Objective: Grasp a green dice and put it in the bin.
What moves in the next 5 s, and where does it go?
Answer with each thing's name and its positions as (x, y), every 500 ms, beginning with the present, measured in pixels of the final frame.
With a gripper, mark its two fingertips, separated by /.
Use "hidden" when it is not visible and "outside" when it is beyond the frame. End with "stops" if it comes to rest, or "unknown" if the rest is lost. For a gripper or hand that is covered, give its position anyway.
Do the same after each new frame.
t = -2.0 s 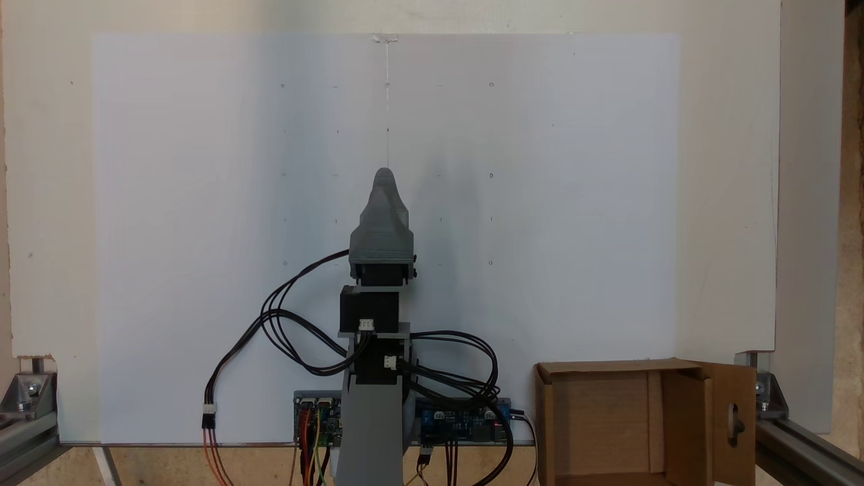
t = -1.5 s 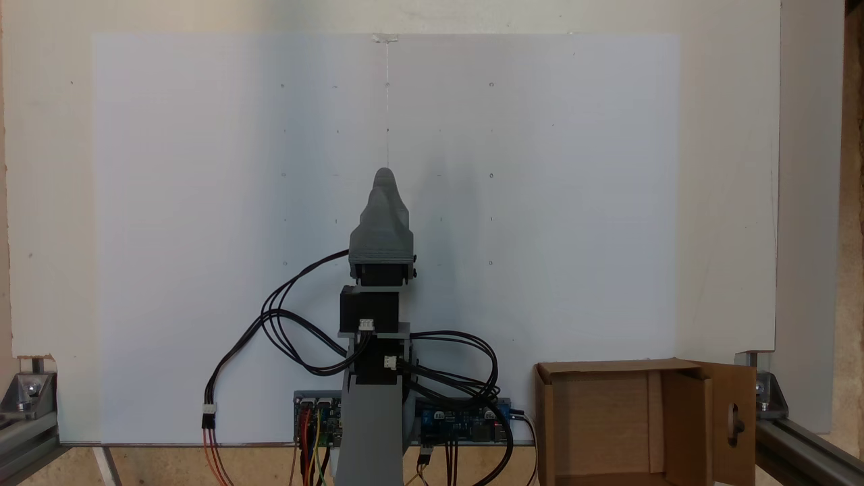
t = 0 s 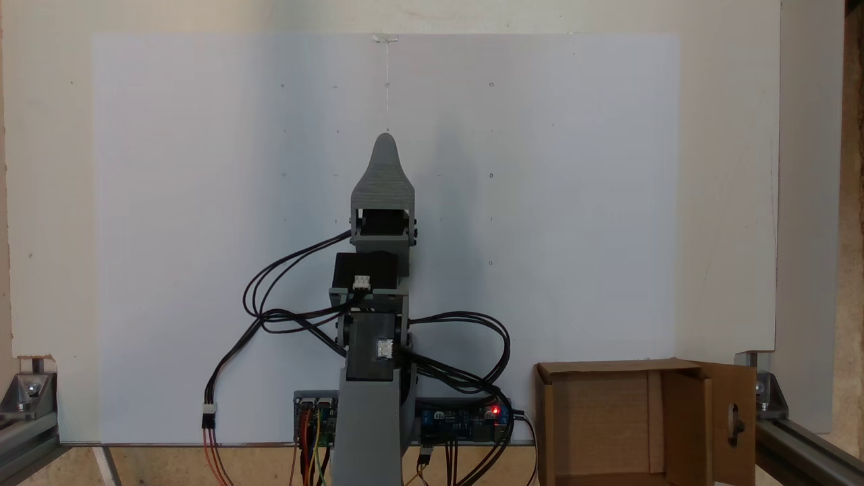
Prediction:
grey robot gripper: (386, 135)/(385, 146) (387, 204)/(386, 216) (387, 233)/(385, 245) (386, 236)/(384, 249) (380, 230)/(377, 253) (381, 228)/(375, 269) (383, 226)/(376, 278) (383, 230)/(377, 284) (383, 227)/(377, 281) stops

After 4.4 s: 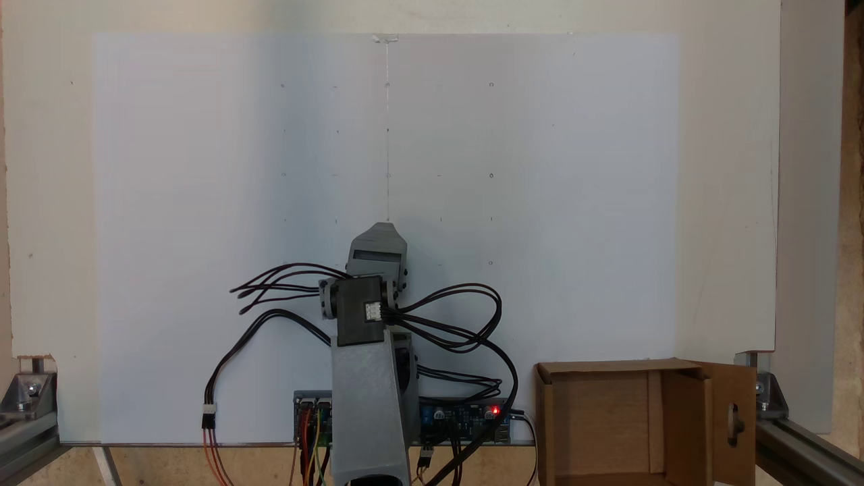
grey robot gripper: (383, 224)/(378, 278) (385, 223)/(379, 276) (386, 222)/(381, 274) (388, 225)/(382, 275) (389, 228)/(383, 276) (388, 242)/(383, 278) (386, 246)/(382, 279) (378, 241)/(374, 275) (400, 226)/(392, 262) (489, 262)/(472, 290) (591, 376)/(561, 383)

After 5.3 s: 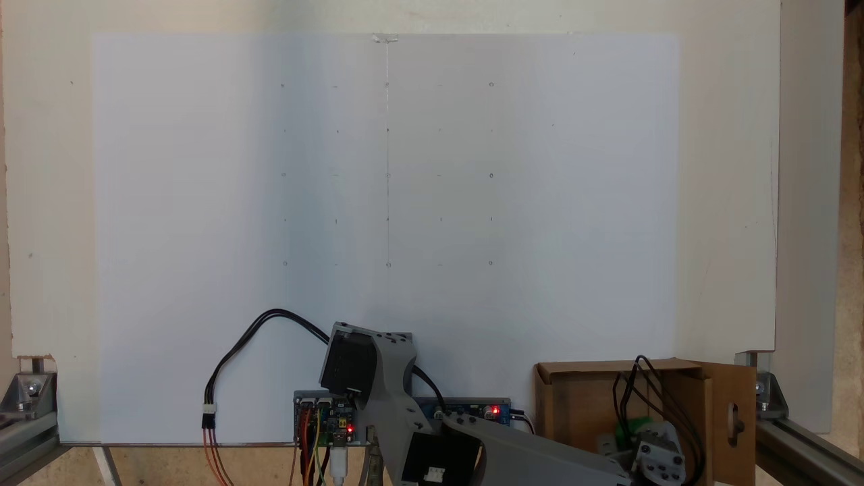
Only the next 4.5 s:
green dice: (635, 437) (613, 428) (629, 436) stops
grey robot gripper: (652, 444)/(614, 439) (639, 437)/(591, 435) (707, 446)/(635, 446) (542, 261)/(508, 274) (381, 120)/(379, 142) (365, 117)/(366, 132) (374, 143)/(376, 151) (382, 165)/(385, 170) (389, 173)/(391, 177) (390, 171)/(391, 177)

